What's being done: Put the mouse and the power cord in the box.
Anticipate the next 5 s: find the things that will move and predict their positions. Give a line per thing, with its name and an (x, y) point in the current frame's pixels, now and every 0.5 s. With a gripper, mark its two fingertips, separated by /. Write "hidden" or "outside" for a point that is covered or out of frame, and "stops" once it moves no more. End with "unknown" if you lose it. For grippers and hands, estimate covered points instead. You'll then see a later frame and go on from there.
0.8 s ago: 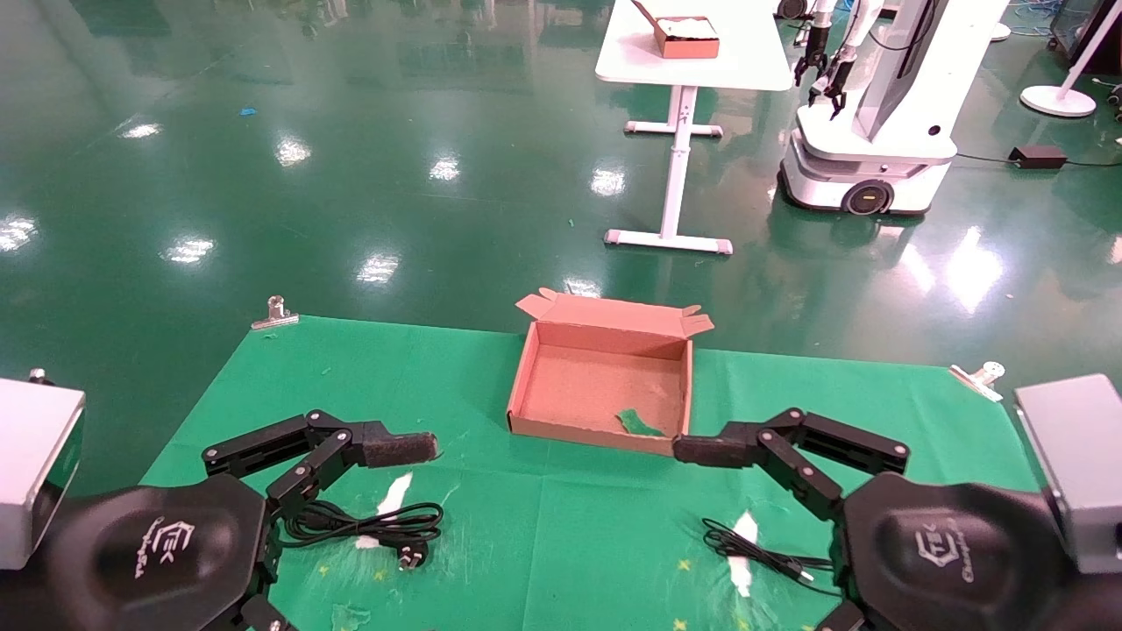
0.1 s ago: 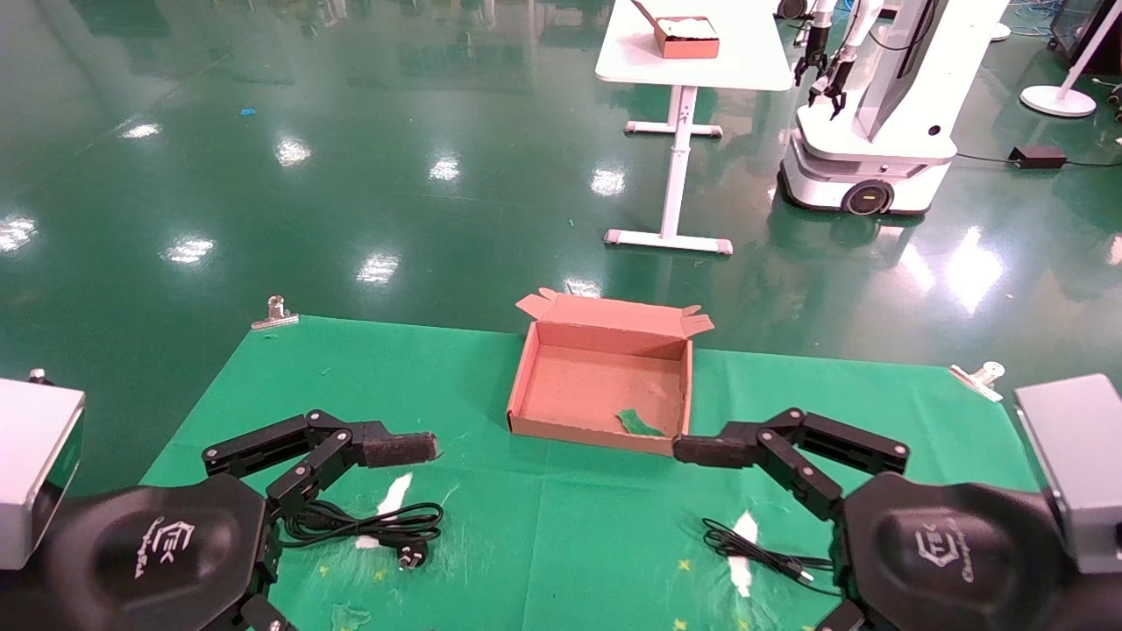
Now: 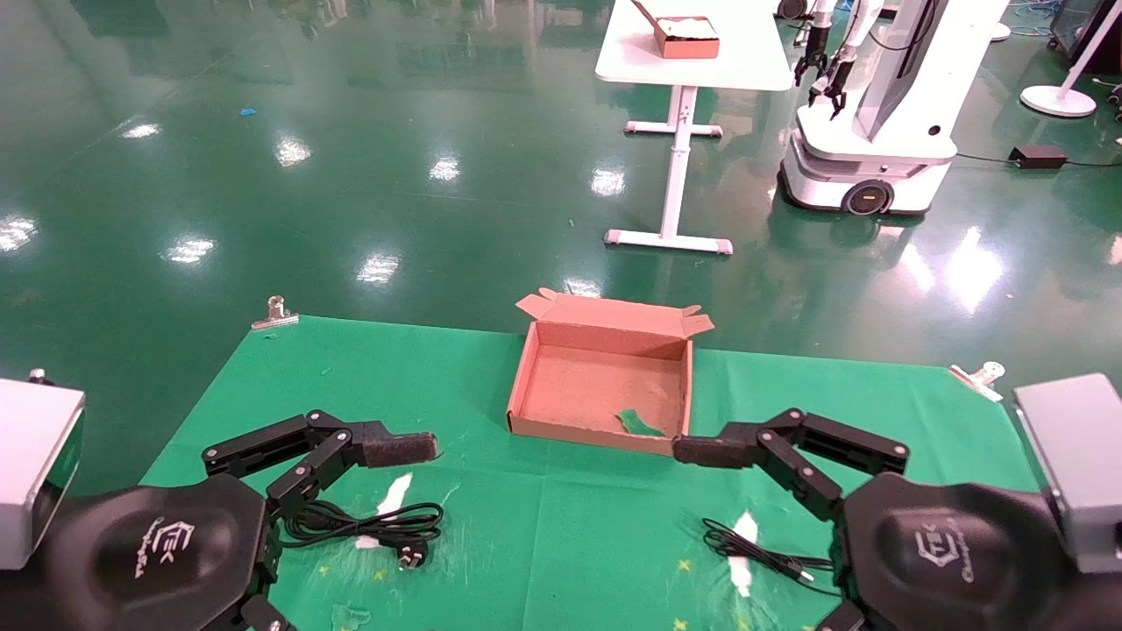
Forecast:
black coiled power cord: (361, 528) (361, 528) (361, 528) (361, 528) (361, 528) (362, 529) (363, 531) (365, 535) (365, 464) (452, 205) (470, 199)
black wired mouse: (835, 556) (835, 556) (835, 556) (835, 556) (835, 556) (835, 556) (835, 556) (835, 556) (870, 515) (666, 333) (617, 374)
robot's left gripper: outside/(425, 480) (428, 607)/(431, 496) (378, 559)/(387, 482) (356, 556)/(371, 486) (341, 566)/(360, 497) (344, 564)/(361, 501) (351, 553)/(362, 512) (357, 540)/(361, 526) (373, 460)/(373, 453) (447, 230)/(444, 225) (479, 191)/(475, 186)
robot's right gripper: (689, 603)/(698, 455) (730, 605)/(735, 494) (795, 588)/(791, 506) (808, 589)/(798, 514) (802, 586)/(791, 513) (805, 588)/(793, 519) (796, 576)/(789, 528) (790, 559)/(787, 540) (815, 457)/(814, 449) (714, 296)/(715, 288) (637, 337)/(638, 331)

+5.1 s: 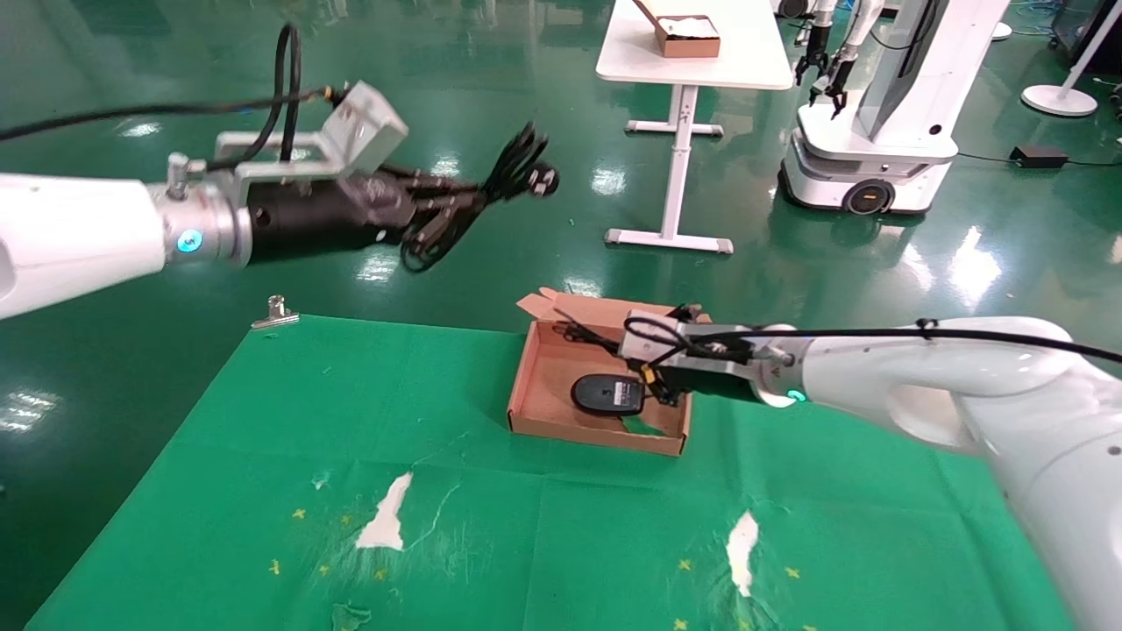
black coiled power cord: (473, 198) (526, 256) (621, 344) (588, 411) stops
robot's left gripper: (477, 208)/(474, 202) (531, 262)/(529, 256) (607, 330)/(605, 324) (607, 336)/(601, 322) (592, 347)/(573, 310) (553, 373)/(521, 311) (500, 436)/(471, 346) (436, 588)/(428, 446) outside/(417, 486) outside/(420, 474) (422, 628)/(421, 471)
robot's right gripper: (634, 342)/(636, 336) (688, 311)/(692, 299) (835, 217)/(850, 175) (826, 235)/(851, 167) (780, 258)/(816, 183) (739, 300)/(778, 222) (704, 393)/(736, 299) (685, 574)/(697, 432) (684, 618)/(691, 461) (684, 608)/(693, 455) (684, 605)/(693, 453)

